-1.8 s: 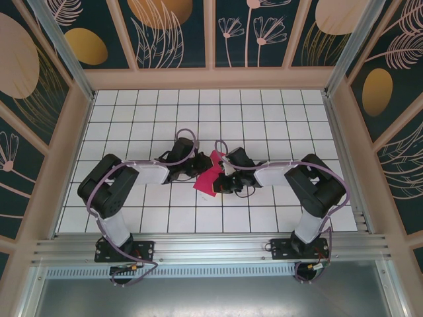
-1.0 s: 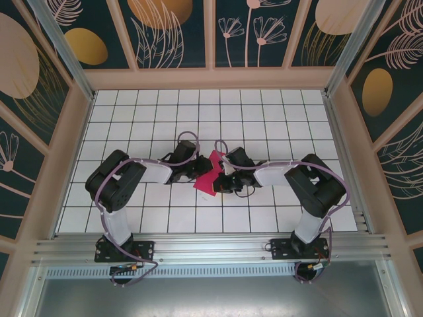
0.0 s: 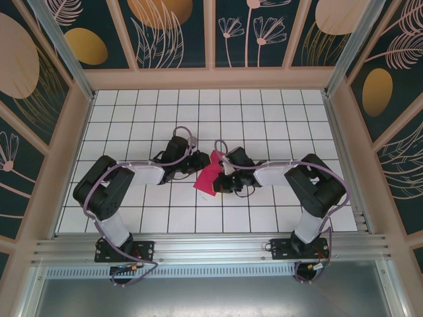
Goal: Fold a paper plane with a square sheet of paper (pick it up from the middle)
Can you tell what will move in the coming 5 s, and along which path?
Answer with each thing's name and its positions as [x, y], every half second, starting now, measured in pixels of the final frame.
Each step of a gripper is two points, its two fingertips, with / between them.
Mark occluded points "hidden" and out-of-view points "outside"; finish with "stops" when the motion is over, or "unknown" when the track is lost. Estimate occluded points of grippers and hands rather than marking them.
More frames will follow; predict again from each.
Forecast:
robot's left gripper: [208, 162]/[211, 161] [210, 171]/[211, 170] [210, 171]/[211, 170] [209, 171]/[211, 170] [209, 170]/[212, 168] [212, 169]/[215, 168] [211, 175]/[213, 174] [211, 175]/[213, 174] [211, 174]/[213, 173] [208, 161]/[211, 160] [209, 175]/[211, 174]
robot's right gripper: [214, 190]/[214, 190] [214, 189]/[214, 189] [212, 188]/[212, 188] [214, 191]/[214, 191] [212, 189]/[213, 189] [212, 189]/[212, 189] [212, 194]/[212, 194] [211, 191]/[212, 191] [212, 192]/[213, 192] [227, 173]/[234, 175] [223, 169]/[230, 173]

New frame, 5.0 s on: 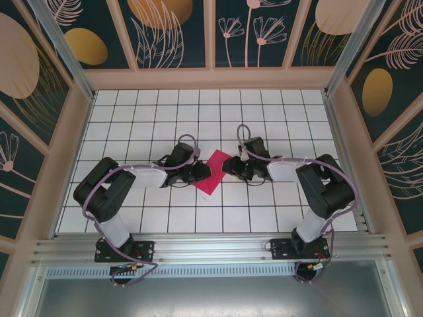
red paper sheet: [213, 172] [213, 171] [213, 171] [212, 170] [214, 169] [243, 161] [226, 173] [220, 177] stops
robot's left gripper: [209, 175]/[211, 174] [208, 179]/[211, 178] [208, 179]/[211, 178] [207, 179]/[209, 178] [204, 171]/[208, 169] [176, 159]/[180, 156] [153, 162]/[157, 158] [161, 165]/[165, 162] [197, 184]/[202, 180] [205, 181]/[211, 176] [211, 174]/[217, 170]
robot's right gripper: [223, 169]/[230, 173] [221, 166]/[228, 170] [218, 168]/[224, 172] [213, 173]/[217, 175] [219, 174]/[219, 174] [246, 145]/[247, 145] [221, 179]/[222, 178] [207, 185]/[219, 180] [234, 170]/[243, 171] [232, 176]/[240, 177] [229, 191]/[237, 192]

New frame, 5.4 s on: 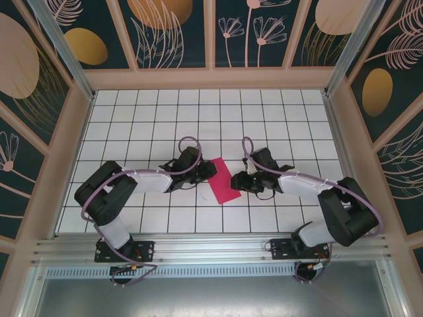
robot's right gripper: [232, 185]/[240, 187] [232, 188]/[239, 189] [230, 186]/[237, 187] [230, 183]/[237, 183] [231, 183]/[238, 184] [229, 187]/[235, 188] [226, 186]/[233, 188] [225, 181]/[231, 184] [223, 181]/[230, 184] [223, 178]/[229, 181] [229, 183]/[229, 183]

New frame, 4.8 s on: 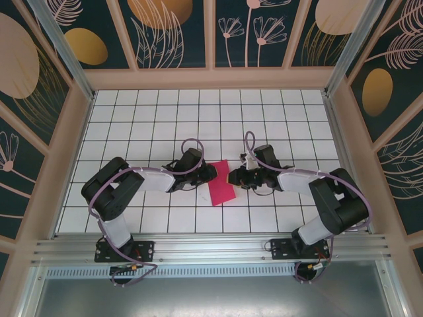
robot's left gripper: [211, 176]/[216, 174] [211, 176]/[218, 175] [221, 199]/[230, 203] [225, 198]/[235, 205] [228, 195]/[229, 196] [224, 198]/[225, 198] [221, 197]/[222, 197] [219, 193]/[220, 193] [214, 186]/[215, 187] [212, 187]/[212, 187] [211, 184]/[212, 184]
robot's right gripper: [227, 181]/[229, 182] [231, 183]/[231, 183] [231, 187]/[231, 187] [231, 187]/[231, 187] [231, 186]/[231, 187] [231, 176]/[236, 178] [221, 170]/[222, 170] [221, 174]/[222, 174] stops

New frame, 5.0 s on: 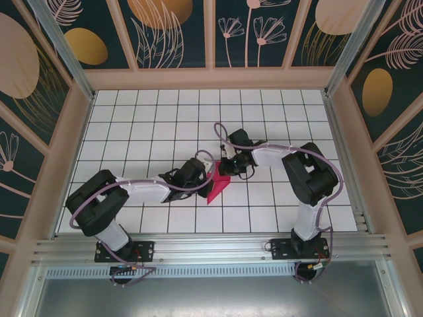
robot's right gripper: [220, 174]/[221, 174] [220, 174]/[221, 174] [220, 174]/[221, 174] [220, 174]/[221, 174] [220, 174]/[221, 174] [219, 173]/[221, 173] [223, 164]/[227, 164] [223, 167]/[224, 167] [224, 167]/[224, 167] [223, 167]/[224, 167] [224, 163]/[226, 163]

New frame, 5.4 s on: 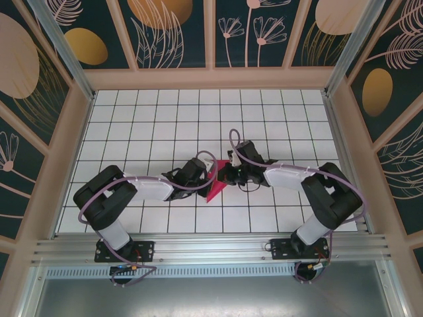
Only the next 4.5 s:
robot's right gripper: [218, 178]/[218, 179] [218, 185]/[218, 185] [219, 186]/[219, 186] [223, 179]/[223, 179] [227, 180]/[227, 180] [229, 179]/[229, 179] [220, 182]/[220, 182] [218, 188]/[219, 188] [216, 191]/[216, 191] [216, 192]/[216, 192]

